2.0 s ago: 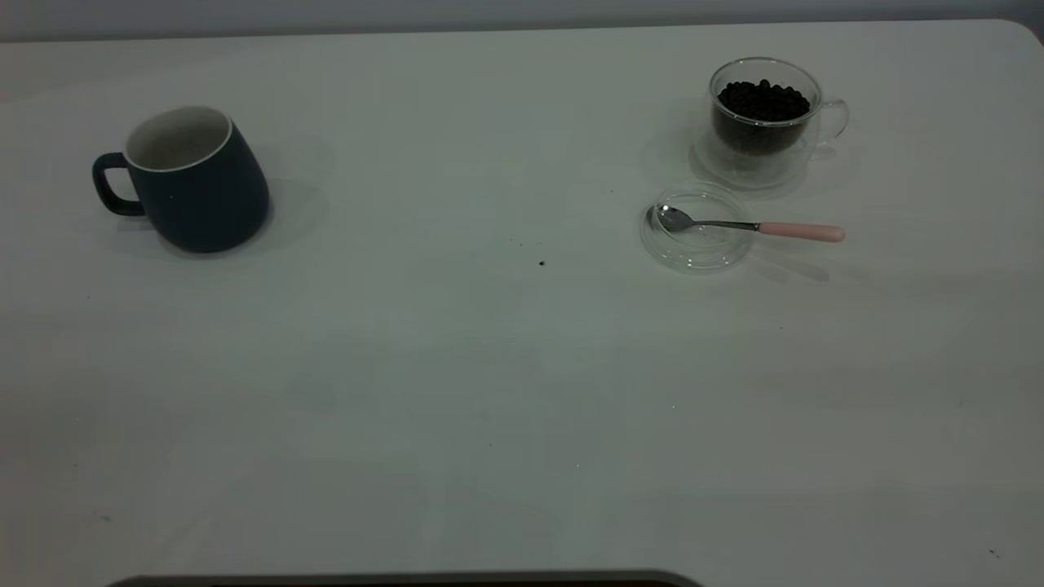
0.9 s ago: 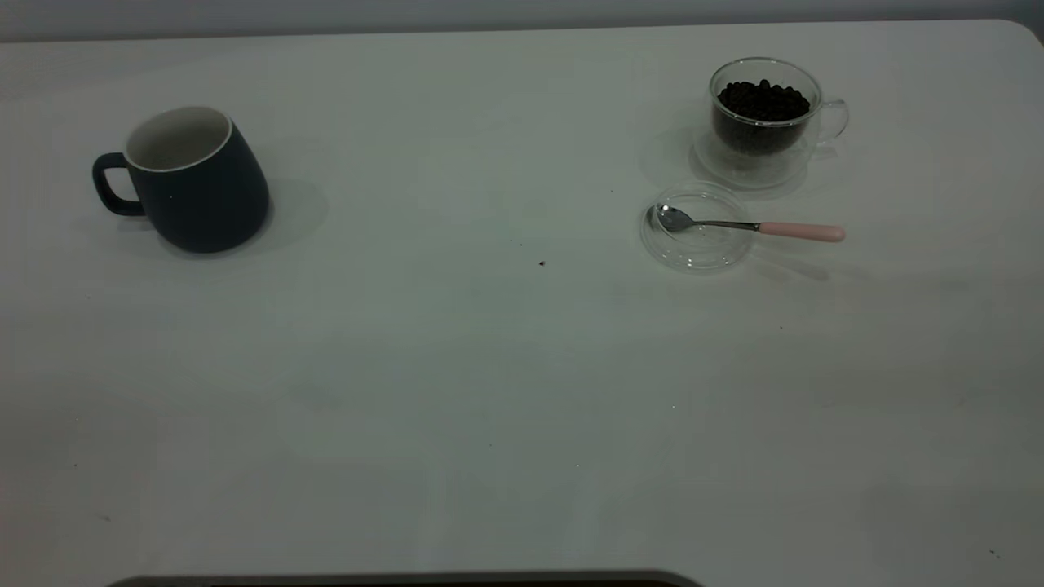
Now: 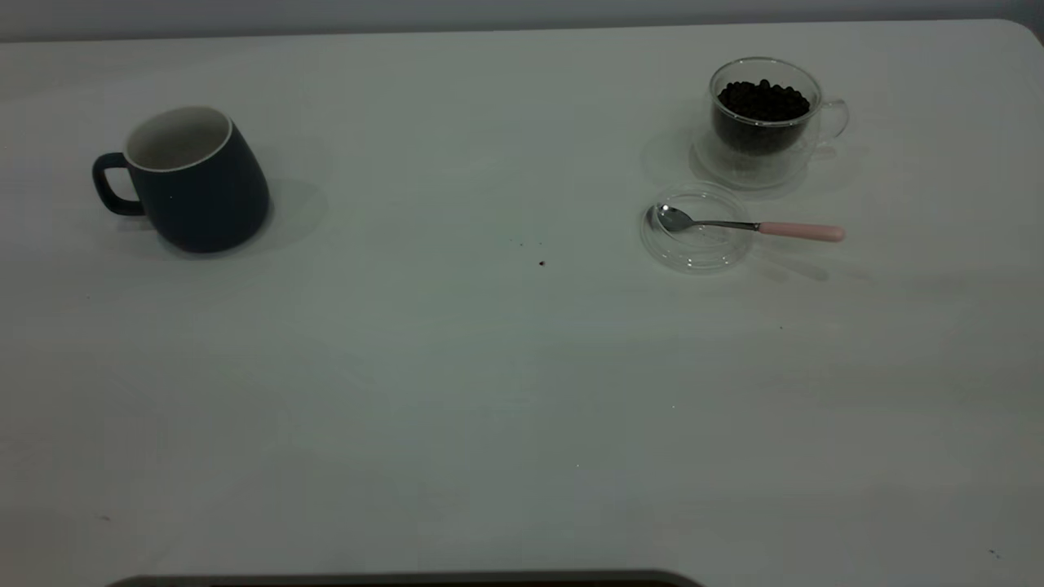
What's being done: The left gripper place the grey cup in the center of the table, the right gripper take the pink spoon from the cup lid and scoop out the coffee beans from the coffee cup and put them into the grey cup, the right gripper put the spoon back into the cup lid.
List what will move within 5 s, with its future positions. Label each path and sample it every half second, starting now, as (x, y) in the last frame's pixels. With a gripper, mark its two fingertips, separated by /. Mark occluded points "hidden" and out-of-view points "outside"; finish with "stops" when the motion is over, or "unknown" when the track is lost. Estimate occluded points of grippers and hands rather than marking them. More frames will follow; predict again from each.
dark grey mug: (188, 179) (188, 179) (188, 179) (191, 179) (268, 174) (345, 171) (420, 170) (462, 170) stops
robot's left gripper: outside outside outside/(9, 100) (66, 120)/(84, 165) (164, 156)/(173, 205) (336, 147)/(344, 200) (397, 88)/(414, 144) outside outside outside outside

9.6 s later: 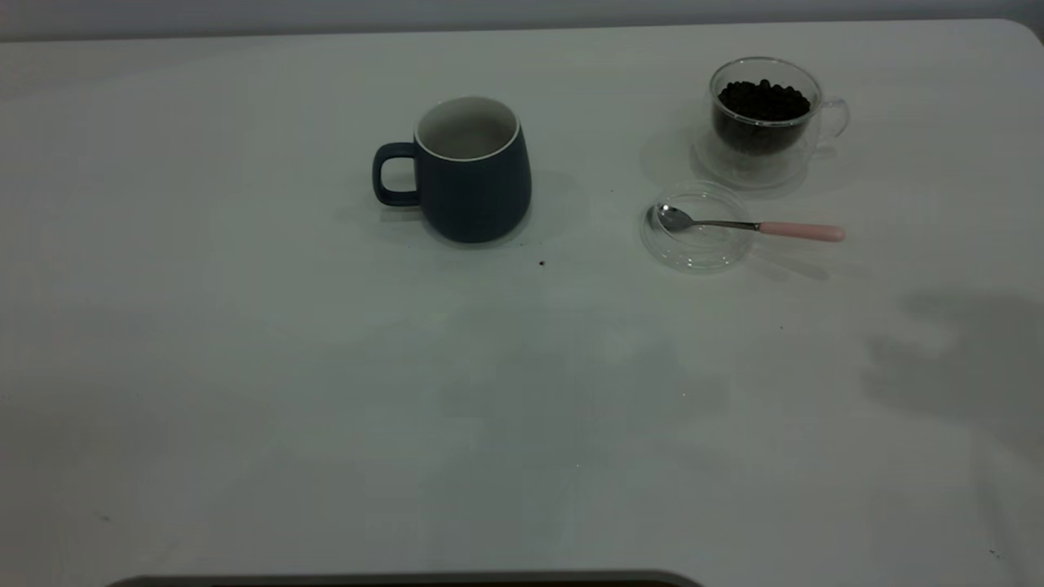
pink-handled spoon: (752, 225) (752, 225) (752, 225) (752, 225) (752, 225) (752, 225) (750, 223) (749, 219) (746, 213) (757, 170) (828, 46)
robot's right gripper: outside (998, 33)/outside (895, 161)/(936, 227) (840, 218)/(865, 279) (779, 211)/(803, 266) (765, 212)/(785, 258) (764, 209)/(782, 252) (765, 192)/(780, 229) (769, 205)/(774, 219) (796, 184)/(800, 193) (871, 22)/(876, 30)

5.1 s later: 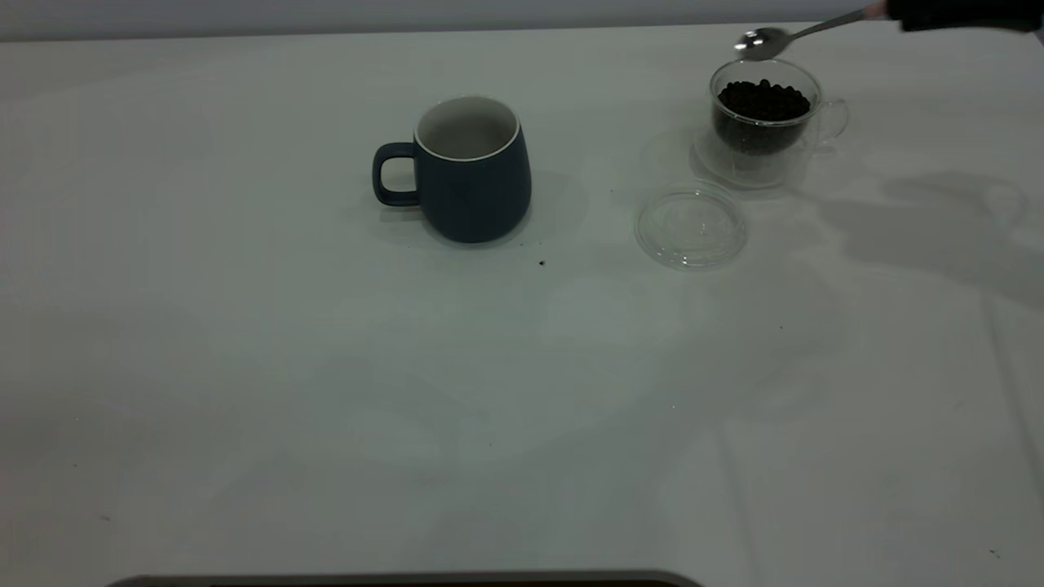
pink-handled spoon: (842, 23) (835, 44) (828, 66) (821, 87) (829, 99) (838, 93) (850, 83) (847, 64) (747, 57) (603, 87) (582, 97)
robot's right gripper: (892, 10)/(898, 17) (913, 46)/(921, 49) (868, 67)/(877, 70) (842, 78)/(851, 83) (860, 99)/(865, 108) (864, 99)/(866, 109) (890, 88)/(891, 99) (891, 71)/(891, 82) (781, 62)/(782, 74) (635, 84)/(637, 95) (588, 88)/(593, 96)

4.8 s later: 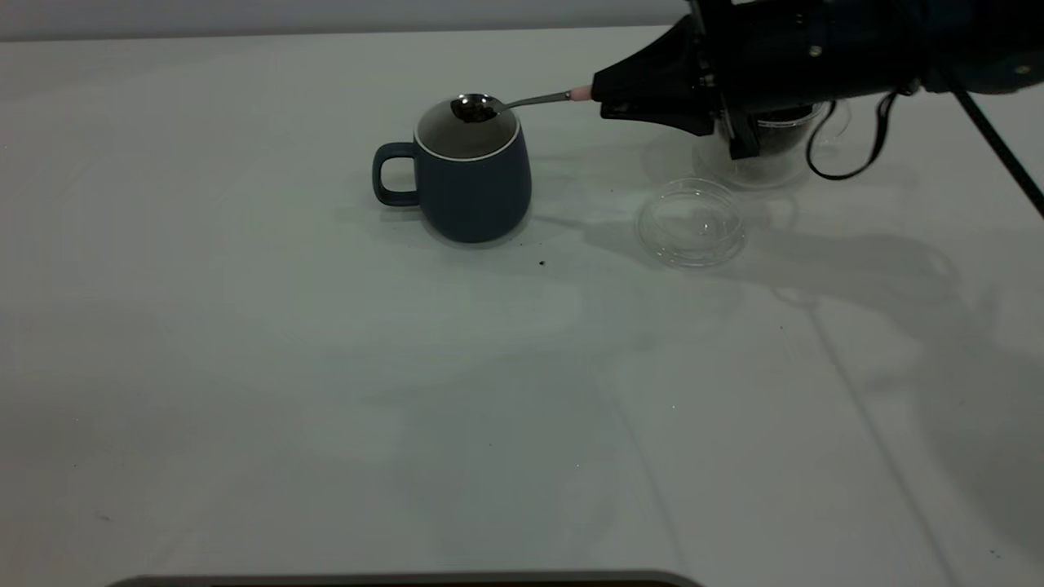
pink-handled spoon: (553, 98) (626, 97) (699, 96) (758, 107) (761, 169) (757, 205) (743, 206) (738, 213) stops
robot's right gripper: (592, 90)/(597, 100) (588, 88)/(593, 91) (613, 49)/(618, 53) (842, 107)/(846, 117) (830, 192)/(834, 201) (775, 204)/(779, 213) (774, 196)/(779, 207) (749, 187)/(771, 229) (799, 209)/(832, 253) (1007, 74)/outside outside

